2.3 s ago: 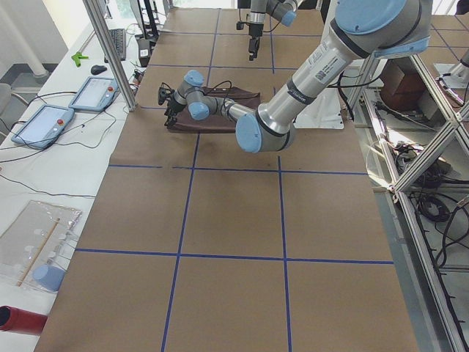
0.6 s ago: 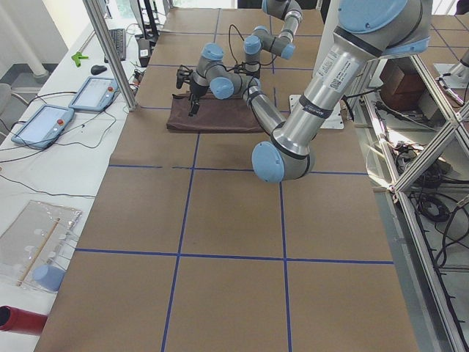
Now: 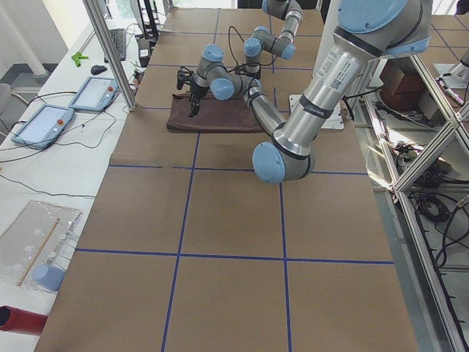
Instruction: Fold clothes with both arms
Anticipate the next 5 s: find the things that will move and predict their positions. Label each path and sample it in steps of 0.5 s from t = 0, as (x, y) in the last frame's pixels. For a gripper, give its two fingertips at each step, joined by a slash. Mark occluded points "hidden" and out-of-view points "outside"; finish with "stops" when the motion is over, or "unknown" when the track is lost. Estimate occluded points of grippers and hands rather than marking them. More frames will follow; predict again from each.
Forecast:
robot's left gripper: (191, 117)/(191, 103) (190, 117)/(191, 102) (191, 116)/(191, 102) (191, 115)/(191, 101) (193, 116)/(193, 101) (225, 120)/(221, 106) (261, 124)/(253, 112) (265, 127)/(257, 117) (266, 128)/(258, 118) (264, 128)/(259, 121) (263, 125)/(261, 124)
robot's right gripper: (255, 98)/(255, 87) (256, 97)/(255, 86) (253, 94)/(253, 83) (251, 82)/(251, 70) (247, 79)/(246, 68) (240, 78)/(238, 69) (238, 73)/(237, 65) stops

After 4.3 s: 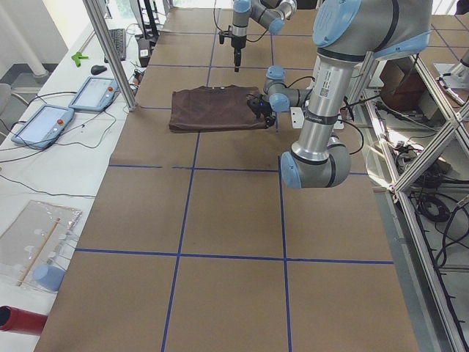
robot's left gripper: (266, 128)/(258, 119) (263, 127)/(260, 123) (262, 124)/(262, 124) (260, 124)/(260, 124) (258, 124)/(258, 123) stops
robot's right gripper: (237, 72)/(236, 64) (236, 71)/(236, 63) (236, 71)/(236, 63) (240, 75)/(244, 67) (249, 84)/(257, 77) (251, 88)/(259, 81) (251, 92)/(259, 84) (253, 94)/(261, 86) stops

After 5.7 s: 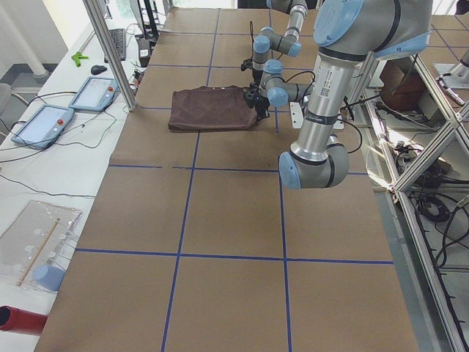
dark brown shirt: (214, 109) (214, 108) (214, 108) (214, 108) (218, 109) (223, 110) (228, 111) (226, 111) (222, 112) (218, 113) (216, 113)
robot's left gripper: (258, 121)/(258, 120) (258, 121)/(258, 120) (258, 121)/(258, 120) (258, 121)/(258, 120) (258, 121)/(258, 121) (259, 119)/(259, 119) (269, 118)/(269, 117) (277, 115)/(277, 114) (262, 108)/(262, 107) (237, 107)/(237, 107) (225, 113)/(225, 112)
robot's right gripper: (254, 96)/(261, 88) (254, 96)/(260, 89) (254, 96)/(259, 90) (254, 95)/(258, 91) (254, 93)/(255, 93) (254, 91)/(254, 91) (262, 86)/(262, 86) (266, 86)/(266, 86) (249, 81)/(249, 81) (232, 81)/(232, 81) (222, 85)/(222, 85)

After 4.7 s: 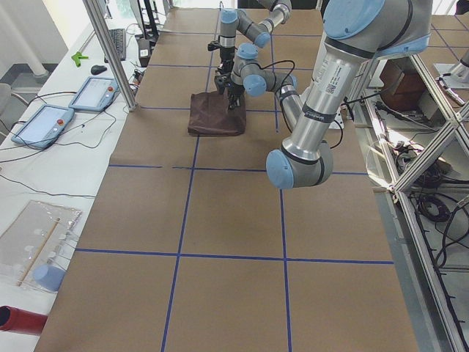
robot's left gripper: (231, 109)/(231, 109) (223, 113)/(222, 113) (195, 118)/(195, 117) (160, 138)/(159, 125) (159, 141)/(160, 126) (160, 158)/(165, 142) (155, 198)/(170, 181) (173, 230)/(190, 211) (193, 258)/(206, 236) (207, 262)/(217, 238) (204, 256)/(214, 230)
robot's right gripper: (227, 82)/(227, 82) (219, 87)/(219, 87) (202, 89)/(202, 89) (181, 81)/(188, 76) (176, 63)/(184, 56) (188, 34)/(191, 26) (208, 12)/(208, 7) (225, 7)/(223, 1) (229, 7)/(228, 2) stops

